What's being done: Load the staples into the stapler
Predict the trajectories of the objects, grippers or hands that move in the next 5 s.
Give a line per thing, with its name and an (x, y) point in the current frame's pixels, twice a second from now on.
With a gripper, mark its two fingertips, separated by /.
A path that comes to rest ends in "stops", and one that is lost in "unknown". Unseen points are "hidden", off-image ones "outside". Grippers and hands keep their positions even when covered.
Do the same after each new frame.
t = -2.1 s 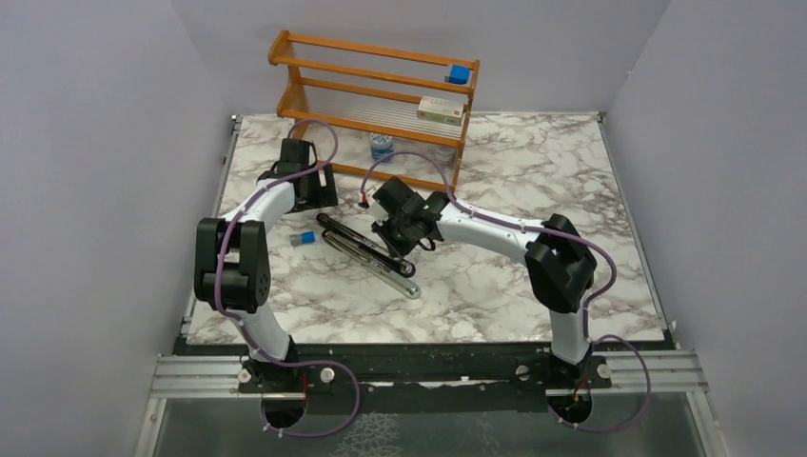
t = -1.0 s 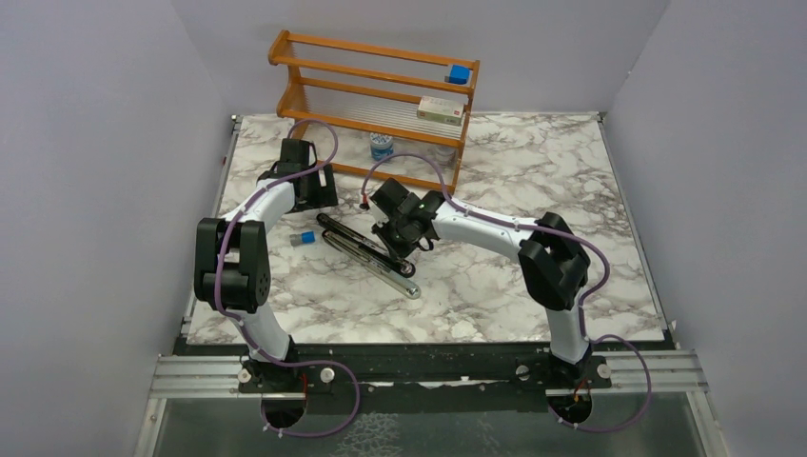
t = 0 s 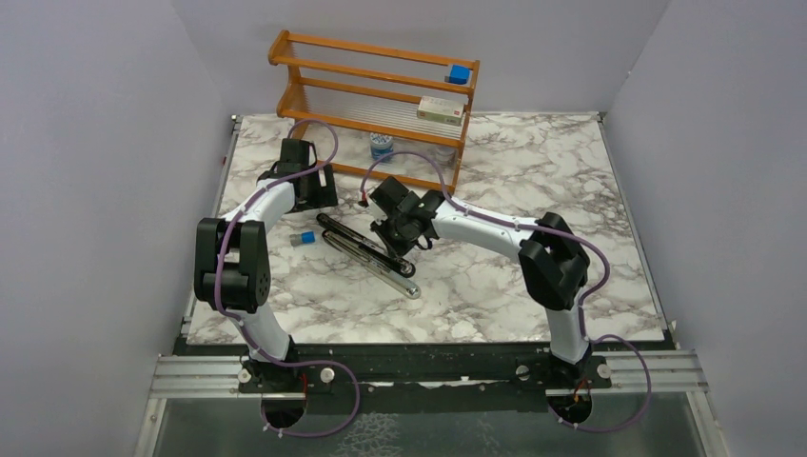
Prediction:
robot's right gripper: (392, 256)/(394, 253) (392, 256)/(395, 253) (394, 259)/(397, 256) (394, 259)/(396, 256) (393, 259)/(396, 256) (391, 261)/(396, 256) (393, 259)/(395, 257) (408, 246)/(410, 244) (408, 237)/(410, 234) stops

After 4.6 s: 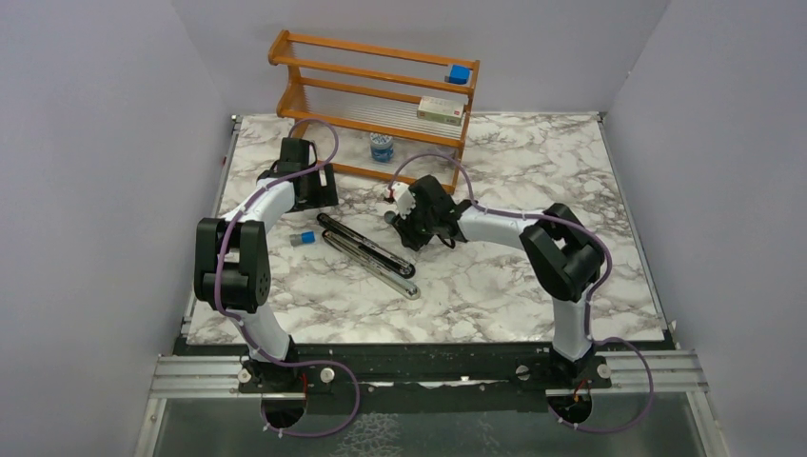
robot's right gripper: (403, 244)/(411, 235) (406, 242)/(411, 236) (408, 240)/(410, 238) (399, 230)/(401, 228) (392, 254)/(394, 252) stops

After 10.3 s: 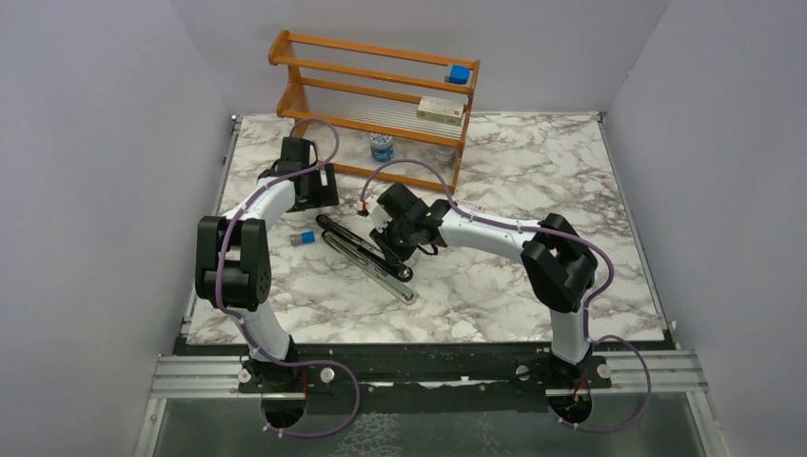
robot's right gripper: (388, 262)/(392, 257) (380, 254)/(386, 248) (382, 253)/(387, 247) (384, 255)/(390, 250) (394, 262)/(399, 257) (403, 246)/(411, 238) (416, 230)/(431, 230) (422, 235)/(438, 238) (425, 232)/(441, 234) (423, 231)/(429, 231) (419, 233)/(425, 232)

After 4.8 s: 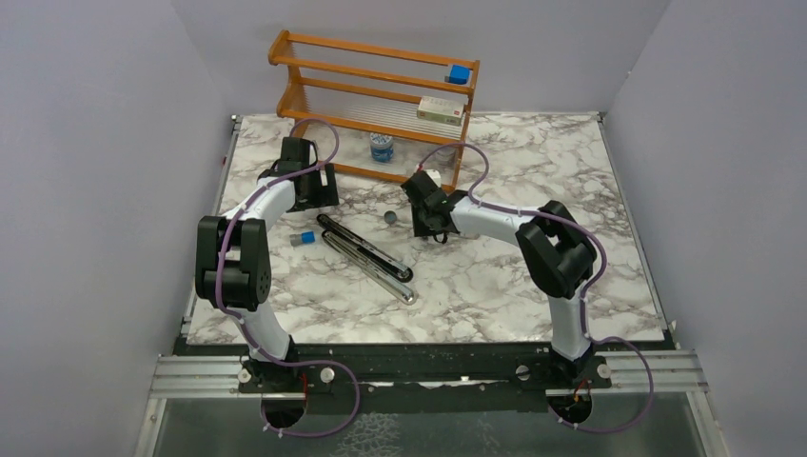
robot's right gripper: (418, 232)/(425, 231) (423, 236)/(428, 235) (418, 236)/(420, 234) (382, 243)/(385, 238) (385, 240)/(387, 237) (393, 234)/(395, 231) (396, 234)/(404, 225) (400, 239)/(408, 230) (400, 234)/(404, 229) stops

